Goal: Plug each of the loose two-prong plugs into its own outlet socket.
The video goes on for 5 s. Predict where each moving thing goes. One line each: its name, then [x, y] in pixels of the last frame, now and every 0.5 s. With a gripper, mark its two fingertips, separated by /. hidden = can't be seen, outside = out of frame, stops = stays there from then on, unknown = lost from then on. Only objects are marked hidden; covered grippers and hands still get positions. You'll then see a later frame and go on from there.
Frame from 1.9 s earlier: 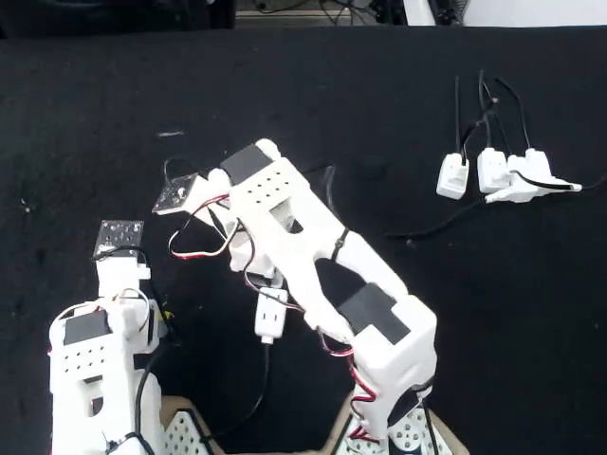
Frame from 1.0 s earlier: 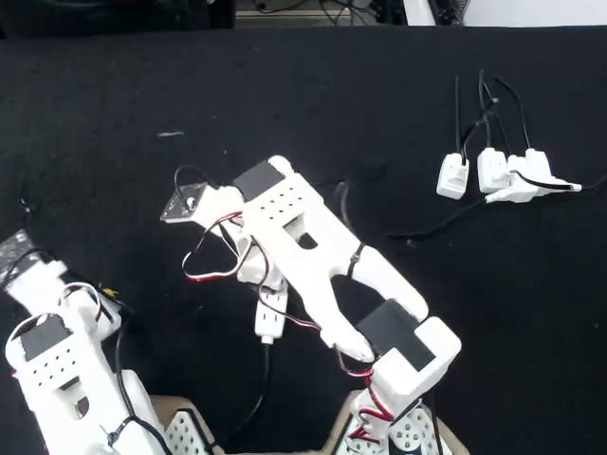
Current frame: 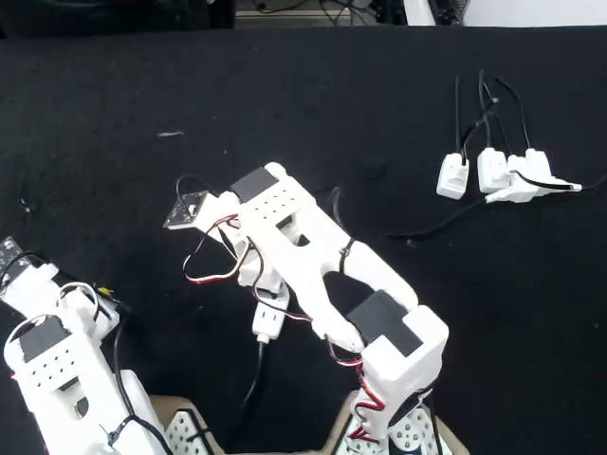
white outlet socket with black cord: [270, 313] [270, 313] [274, 293] [283, 270] [284, 275] [283, 272] [283, 271] [283, 271] hidden hidden [305, 245]
white plug with black cord: [278, 293] [278, 294] [284, 274] [297, 251] [299, 257] [296, 255] hidden hidden hidden hidden [317, 249]
left gripper: [105, 323]/[96, 331] [96, 322]/[87, 331] [96, 322]/[87, 331] [96, 322]/[87, 331] [96, 322]/[87, 331] [96, 322]/[87, 331] [96, 322]/[87, 331] [95, 323]/[86, 331] [91, 326]/[82, 334] [87, 328]/[79, 337] [86, 329]/[78, 337]
right gripper: [271, 296]/[286, 284] [271, 298]/[286, 286] [278, 278]/[293, 267] [289, 255]/[305, 244] [291, 260]/[307, 250] [285, 261]/[307, 245] [287, 268]/[303, 240] [295, 276]/[295, 239] [296, 273]/[297, 243] [297, 270]/[298, 247] [307, 259]/[318, 244]

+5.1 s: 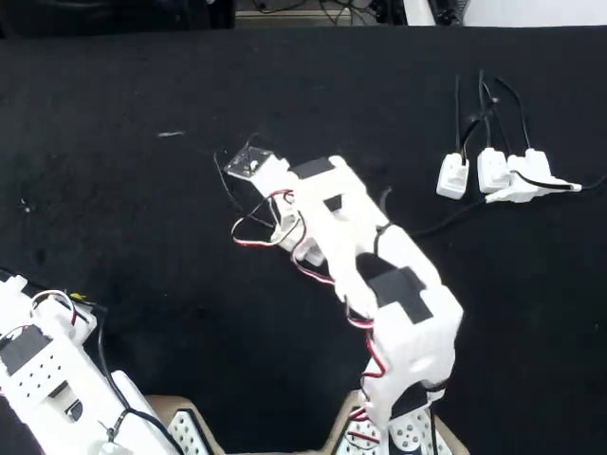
white outlet socket with black cord: [305, 245] [310, 233] [349, 213] [389, 193] [405, 183] [415, 175] stops
white plug with black cord: [317, 249] [321, 239] [357, 217] [395, 195] [411, 184] [420, 176] hidden hidden hidden [420, 172] [420, 172]
left gripper: [86, 329]/[78, 337] [86, 329]/[78, 337] [86, 329]/[78, 337] [83, 325]/[75, 334] [81, 322]/[73, 331] [80, 320]/[71, 329] [80, 320]/[71, 329] [84, 322]/[75, 330] [104, 331]/[95, 337] [125, 340]/[115, 345] [136, 346]/[126, 350]
right gripper: [309, 256]/[323, 243] [314, 245]/[329, 233] [349, 221]/[367, 212] [386, 196]/[405, 192] [401, 184]/[421, 182] [408, 176]/[430, 174] [408, 163]/[435, 161] [406, 164]/[434, 162] [393, 246]/[414, 244] [380, 329]/[393, 325] [379, 350]/[390, 346]

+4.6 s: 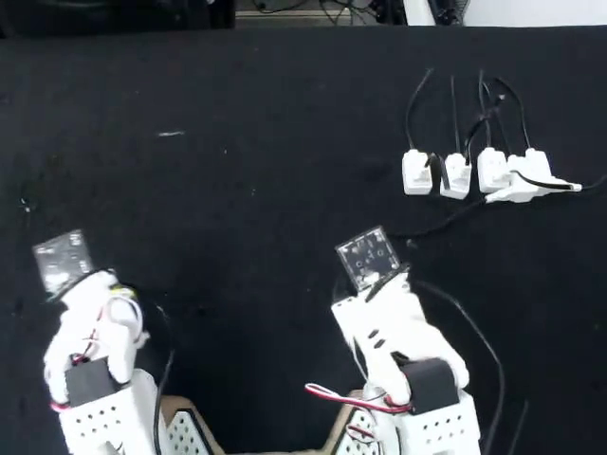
left gripper: [129, 341]/[119, 346] [138, 347]/[127, 351] [143, 351]/[132, 355] stops

